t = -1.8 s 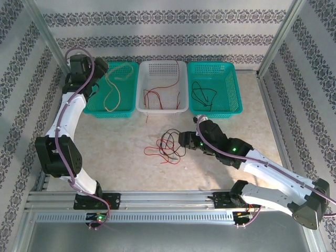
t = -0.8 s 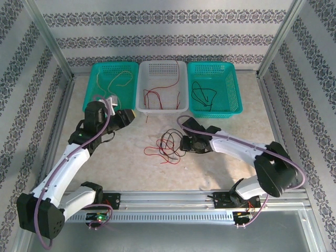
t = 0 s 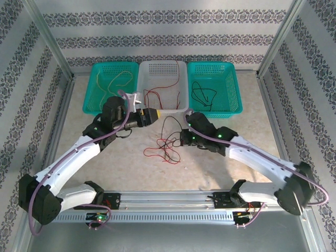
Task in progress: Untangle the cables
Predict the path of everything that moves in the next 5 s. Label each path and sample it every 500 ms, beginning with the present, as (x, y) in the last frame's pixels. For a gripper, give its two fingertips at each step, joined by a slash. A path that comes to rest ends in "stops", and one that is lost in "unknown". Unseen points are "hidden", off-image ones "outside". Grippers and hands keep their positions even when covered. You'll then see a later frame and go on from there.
black cable: (172, 134) (174, 117) (174, 114) (178, 109) (183, 109) (192, 111) (204, 103) (212, 98) stops
robot's left gripper: (153, 114)/(160, 113) (158, 104)/(167, 107) (162, 103)/(165, 104) (170, 94)/(170, 94) (170, 98)/(170, 98) (170, 112)/(170, 113) (161, 107)/(165, 111) (154, 105)/(162, 109) (148, 105)/(162, 109) (144, 106)/(159, 108) (144, 107)/(159, 109)
robot's right gripper: (182, 136)/(182, 136) (185, 118)/(186, 118) (185, 114)/(185, 114) (191, 112)/(191, 111) (198, 108)/(198, 108) (214, 96)/(214, 96) (236, 69)/(237, 70) (231, 67)/(238, 69) (186, 119)/(195, 118) (179, 145)/(188, 147) (176, 147)/(183, 149)

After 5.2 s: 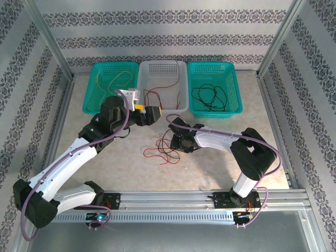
black cable: (171, 144) (169, 145) (165, 135) (166, 126) (167, 116) (165, 112) (164, 112) (165, 112) (165, 113) (162, 113) (162, 112)
red cable: (162, 151) (163, 152) (162, 151) (160, 147) (158, 142) (157, 141) (160, 143) stops
robot's left gripper: (144, 107)/(160, 109) (144, 107)/(160, 109) (148, 110)/(163, 112) (148, 111)/(163, 112) (149, 110)/(164, 112) (150, 110)/(163, 112) (158, 106)/(159, 106) (158, 106)/(158, 106) (159, 102)/(160, 102) (159, 100)/(159, 100) (159, 99)/(159, 99)
robot's right gripper: (174, 146)/(181, 148) (176, 148)/(177, 148) (172, 134)/(172, 134) (176, 116)/(176, 116) (178, 112)/(178, 112) (176, 109)/(176, 109) (179, 107)/(179, 107) (192, 107)/(193, 107) (183, 110)/(194, 110) (176, 112)/(187, 113) (183, 110)/(194, 108)

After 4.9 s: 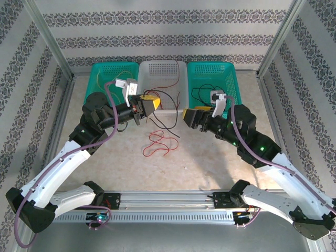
black cable: (162, 112) (162, 111) (165, 111) (179, 110) (200, 82) (215, 73) (213, 86) (213, 94) stops
robot's left gripper: (159, 99)/(159, 100) (159, 98)/(159, 99) (159, 101)/(159, 102) (162, 117)/(164, 119) (142, 103)/(157, 111) (137, 104)/(153, 108) (139, 109)/(155, 112) (148, 133)/(159, 135) (148, 133)/(158, 135) (148, 129)/(158, 131) (149, 129)/(159, 131)
robot's right gripper: (184, 110)/(195, 109) (172, 116)/(177, 114) (183, 111)/(183, 111) (196, 103)/(196, 103) (212, 82)/(212, 82) (227, 75)/(231, 77) (197, 103)/(206, 105) (185, 132)/(195, 133) (171, 141)/(180, 142) (170, 143)/(178, 143) (163, 146)/(171, 146)

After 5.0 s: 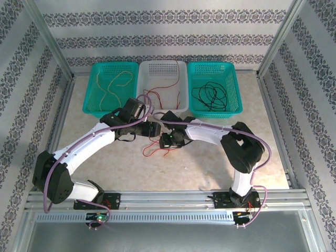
red cable: (160, 143) (161, 141) (167, 115) (170, 108) (173, 100) (173, 98) (172, 96) (171, 94) (168, 92) (166, 89) (166, 89)
robot's left gripper: (149, 129)/(159, 131) (151, 128)/(161, 130) (170, 118)/(175, 119) (162, 116)/(169, 116) (169, 119)/(173, 117) (173, 116)/(174, 114) (174, 113)/(174, 113) (172, 115)/(172, 115) (165, 103)/(165, 103) (161, 97)/(161, 97) (162, 98)/(162, 98)
robot's right gripper: (163, 146)/(171, 146) (166, 146)/(166, 146) (171, 122)/(171, 122) (177, 113)/(178, 113) (176, 110)/(177, 110) (175, 108)/(176, 108) (174, 106)/(174, 106) (176, 108)/(176, 108) (177, 108)/(181, 112) (190, 103)/(198, 107) (182, 102)/(189, 103)

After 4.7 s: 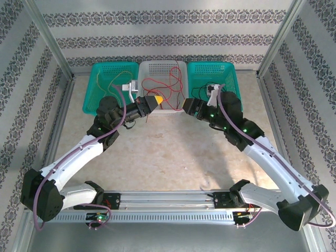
red cable: (165, 88) (166, 90) (168, 91) (160, 84) (153, 76) (154, 82) (163, 98) stops
robot's left gripper: (161, 98)/(162, 98) (162, 98)/(162, 98) (147, 87)/(147, 87) (119, 87)/(119, 87) (112, 98)/(129, 92) (108, 104)/(125, 99) (100, 109)/(119, 103) (94, 119)/(114, 116) (87, 123)/(105, 119) (96, 120)/(114, 119) (97, 118)/(114, 117)
robot's right gripper: (184, 102)/(193, 105) (184, 102)/(186, 103) (185, 107)/(185, 107) (182, 118)/(182, 118) (178, 84)/(179, 84) (170, 77)/(177, 79) (198, 90)/(218, 93) (231, 134)/(251, 141) (234, 124)/(252, 130) (222, 115)/(240, 117) (221, 115)/(240, 117)

